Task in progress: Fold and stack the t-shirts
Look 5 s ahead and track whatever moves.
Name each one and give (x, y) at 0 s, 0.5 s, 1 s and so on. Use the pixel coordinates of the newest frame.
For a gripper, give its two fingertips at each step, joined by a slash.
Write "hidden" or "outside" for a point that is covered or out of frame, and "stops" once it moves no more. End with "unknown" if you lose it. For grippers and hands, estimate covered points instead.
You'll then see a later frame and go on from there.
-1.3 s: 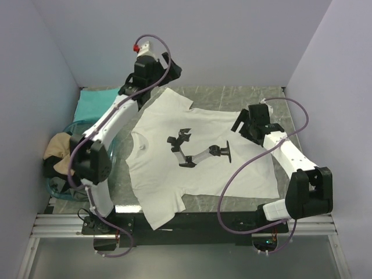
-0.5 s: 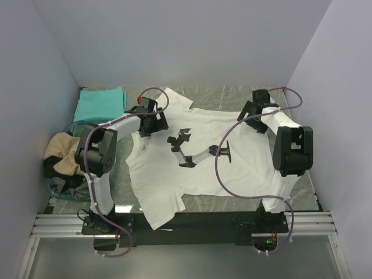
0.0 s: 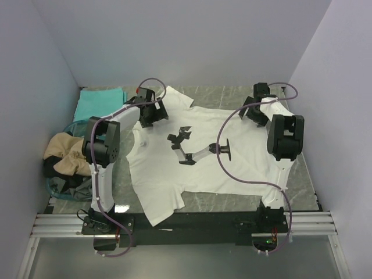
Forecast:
white printed t-shirt: (196, 153) (196, 149) (196, 145) (196, 140) stops
robot's left gripper: (152, 126)/(167, 119) (155, 114)/(168, 107) (150, 114)/(165, 106) (154, 150)/(172, 144) (145, 204)/(165, 198) (148, 207)/(161, 202) (155, 200)/(155, 200) (155, 199)/(155, 199) (153, 195)/(153, 195) (151, 191)/(151, 191) (154, 176)/(154, 176)
robot's right gripper: (243, 119)/(257, 126) (244, 109)/(258, 115) (246, 103)/(260, 110) (250, 127)/(264, 138) (253, 134)/(268, 145) (253, 135)/(267, 146) (252, 146)/(267, 157) (253, 164)/(266, 178) (250, 173)/(260, 187) (256, 177)/(256, 177) (258, 173)/(258, 173)

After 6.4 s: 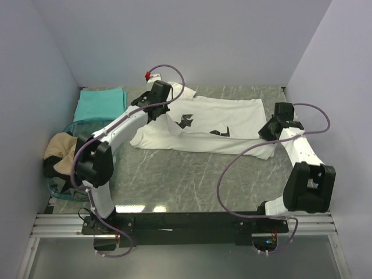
white printed t-shirt: (201, 123) (201, 123) (201, 123) (200, 123) (198, 129) (197, 142) (196, 149) stops
robot's left gripper: (161, 108)/(161, 108) (156, 103)/(170, 101) (151, 111)/(168, 105) (149, 136)/(165, 130) (143, 151)/(159, 143) (142, 174)/(159, 165) (136, 176)/(154, 165) (142, 109)/(160, 99) (149, 100)/(166, 98) (154, 103)/(167, 102) (160, 103)/(161, 103)
robot's right gripper: (261, 137)/(261, 137) (257, 128)/(262, 132) (249, 129)/(262, 136) (242, 139)/(255, 146) (241, 150)/(254, 157) (244, 166)/(258, 175) (246, 164)/(260, 173) (249, 142)/(264, 151) (246, 144)/(261, 152) stops

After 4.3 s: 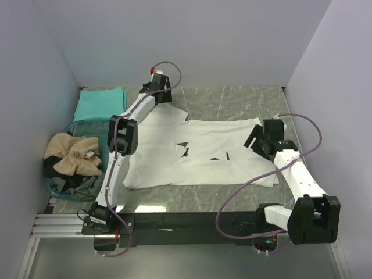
white printed t-shirt: (196, 149) (196, 149) (196, 149) (196, 149) (196, 149) (196, 149) (196, 150) (197, 150) (198, 153) (199, 158) (199, 161)
robot's left gripper: (152, 101)/(167, 100) (159, 103)/(163, 102) (160, 103)/(160, 103) (161, 99)/(161, 99) (162, 99)/(162, 99) (162, 103)/(162, 103) (160, 105)/(160, 105) (158, 106)/(158, 106) (155, 122)/(155, 122) (151, 133)/(151, 133) (147, 145)/(147, 145)
robot's right gripper: (246, 145)/(260, 153) (246, 145)/(260, 153) (251, 141)/(264, 150) (253, 115)/(264, 122) (252, 116)/(262, 120) (253, 120)/(262, 123) (258, 124)/(258, 124) (255, 125)/(255, 125) (257, 129)/(257, 129) (260, 135)/(260, 135) (263, 140)/(263, 140)

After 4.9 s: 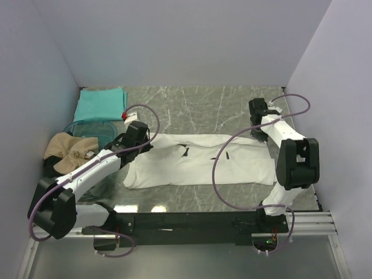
robot's left gripper: (148, 143)/(148, 143) (145, 150)/(145, 150) (152, 166)/(152, 166) (141, 180)/(160, 173) (149, 161)/(166, 154) (161, 157)/(178, 152) (171, 163)/(188, 162) (180, 176)/(196, 180) (181, 173)/(199, 181) (151, 162)/(169, 158) (142, 165)/(158, 157)
robot's right gripper: (262, 141)/(262, 141) (264, 145)/(264, 145) (264, 145)/(264, 145) (263, 151)/(273, 157) (242, 135)/(257, 142) (233, 139)/(249, 146) (235, 139)/(251, 145) (236, 141)/(252, 147) (233, 141)/(249, 147) (190, 145)/(204, 144) (182, 161)/(196, 159)

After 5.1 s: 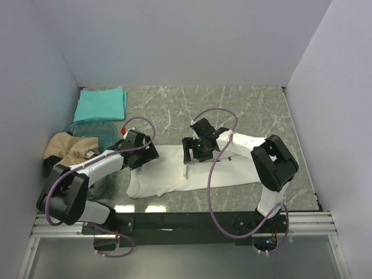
white printed t-shirt: (201, 167) (201, 166) (200, 161) (201, 157) (191, 161) (191, 161) (191, 161) (190, 152) (188, 144) stops
robot's left gripper: (141, 164)/(157, 156) (138, 162)/(154, 153) (144, 145)/(160, 138) (178, 103)/(190, 96) (191, 101)/(200, 94) (189, 89)/(204, 85) (177, 143)/(193, 140) (181, 133)/(196, 129) (179, 124)/(195, 120) (177, 140)/(195, 138) (175, 152)/(192, 149)
robot's right gripper: (184, 163)/(199, 161) (193, 155)/(209, 154) (212, 152)/(227, 154) (189, 174)/(204, 173) (180, 169)/(196, 166) (198, 172)/(214, 171) (195, 176)/(211, 175) (194, 176)/(209, 175) (194, 164)/(209, 162) (199, 191)/(210, 187) (202, 194)/(209, 190)

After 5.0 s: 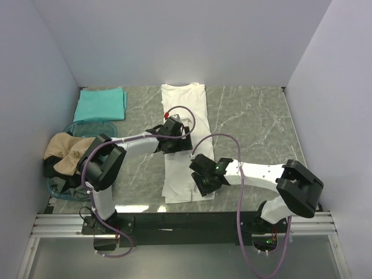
white printed t-shirt: (188, 144) (188, 144) (188, 144) (188, 144) (188, 144) (188, 144) (188, 143) (188, 139) (187, 126) (187, 122) (187, 120)
robot's left gripper: (175, 152)/(192, 149) (174, 151)/(192, 148) (174, 151)/(191, 148) (174, 154)/(192, 152) (156, 171)/(175, 167) (160, 199)/(170, 197) (170, 202)/(170, 202) (177, 186)/(177, 186) (174, 142)/(174, 142) (174, 124)/(174, 124) (171, 118)/(171, 118)
robot's right gripper: (202, 194)/(209, 190) (208, 192)/(208, 192) (213, 198)/(214, 198) (204, 189)/(213, 187) (209, 184)/(218, 184) (208, 195)/(216, 196) (209, 198)/(211, 198) (205, 183)/(205, 183) (200, 145)/(200, 145) (201, 128)/(201, 128) (199, 122)/(199, 122)

